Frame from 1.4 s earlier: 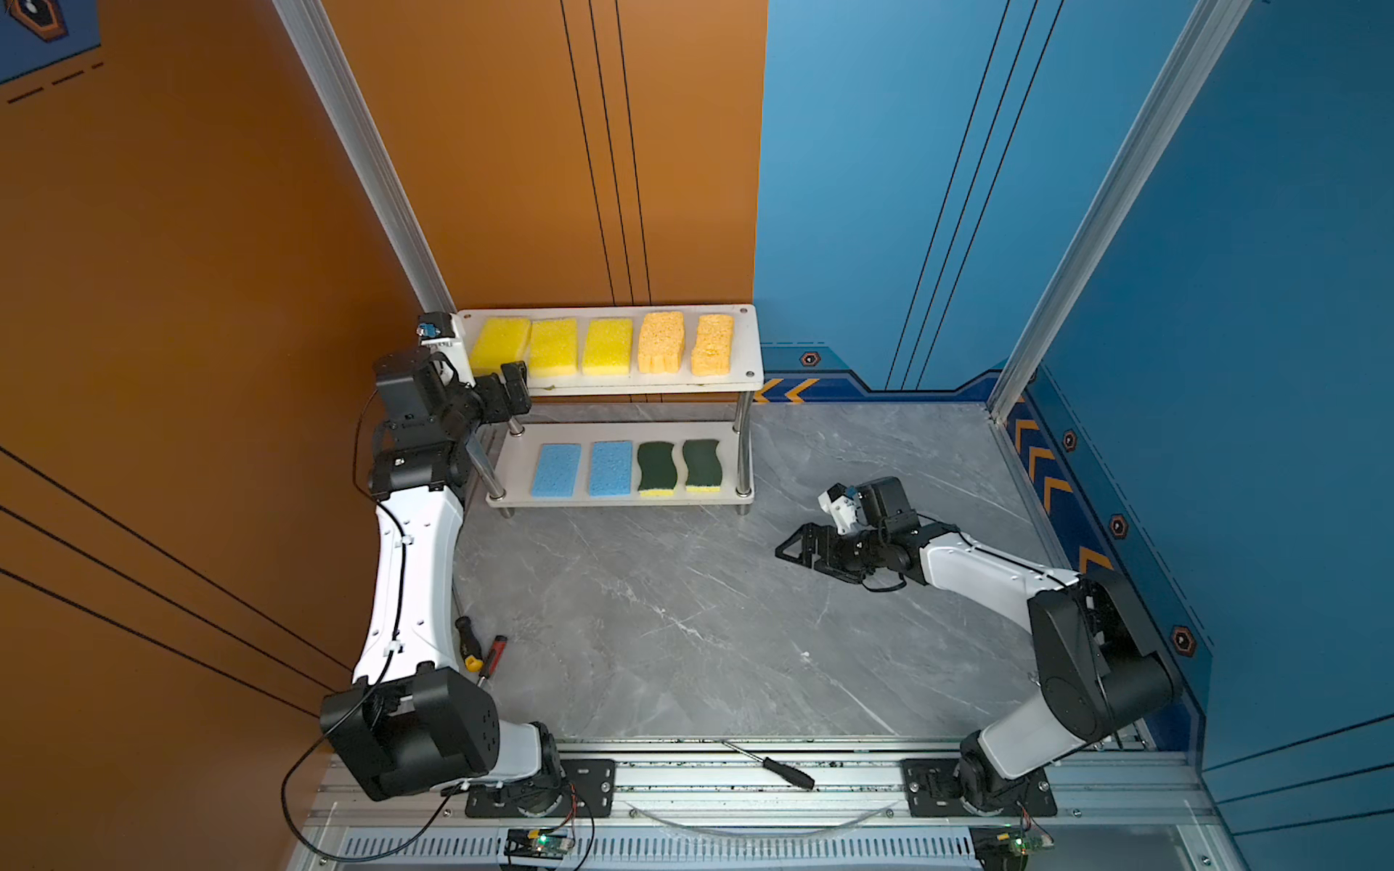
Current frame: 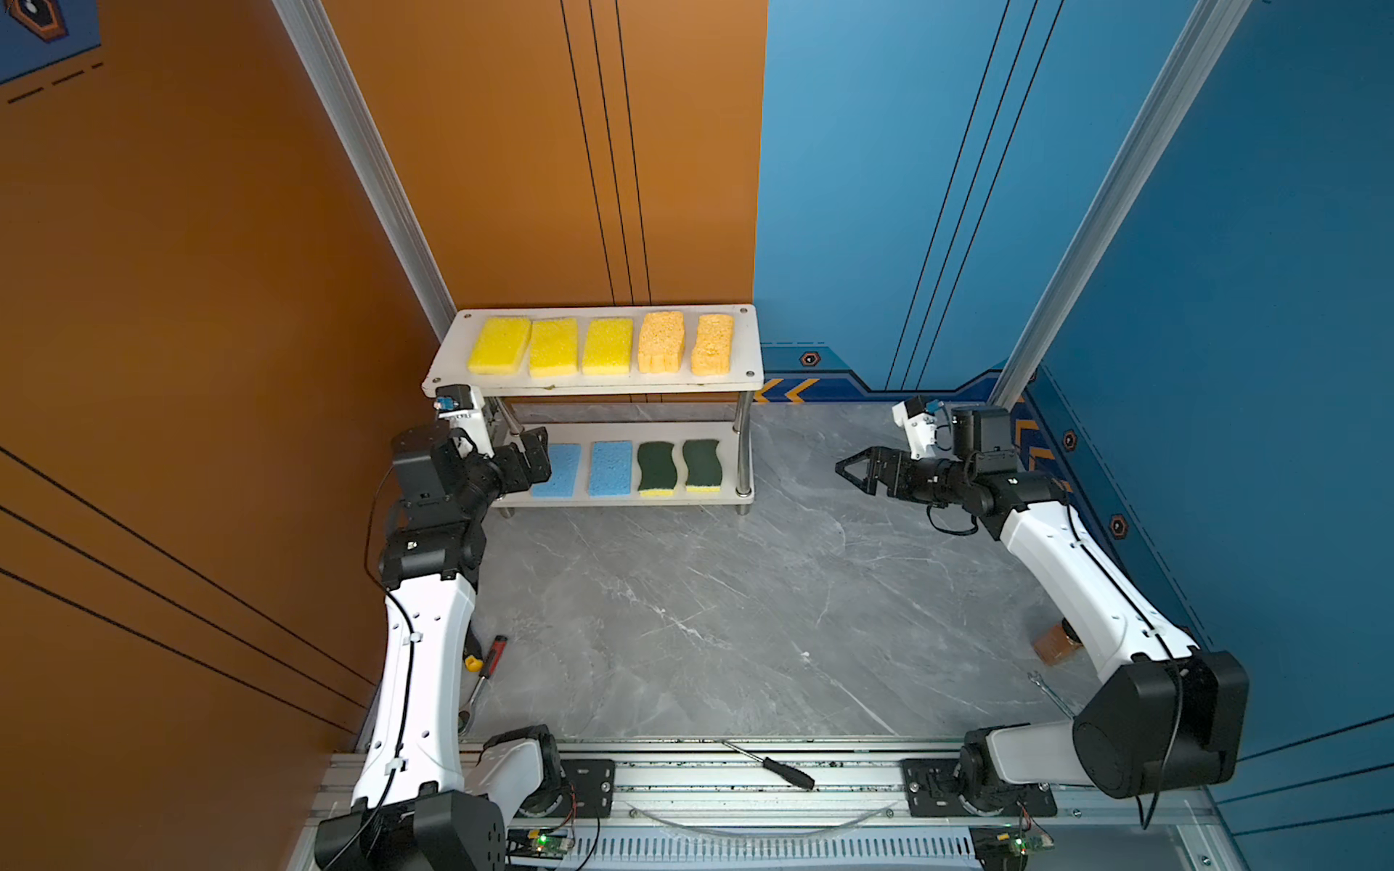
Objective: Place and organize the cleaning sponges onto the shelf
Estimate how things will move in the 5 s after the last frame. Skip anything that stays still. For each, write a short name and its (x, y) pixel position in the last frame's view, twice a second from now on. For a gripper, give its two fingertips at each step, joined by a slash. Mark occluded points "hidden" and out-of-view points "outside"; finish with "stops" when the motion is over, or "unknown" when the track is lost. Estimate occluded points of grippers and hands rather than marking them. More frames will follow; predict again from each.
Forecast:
robot's left gripper: (487, 442)/(546, 433) (546, 496)/(601, 495) (547, 532)/(600, 531) stops
robot's right gripper: (840, 467)/(877, 475) (882, 486)/(927, 491) (900, 506)/(950, 512) (908, 501)/(960, 506) (903, 506)/(953, 511) (903, 508)/(953, 514) stops

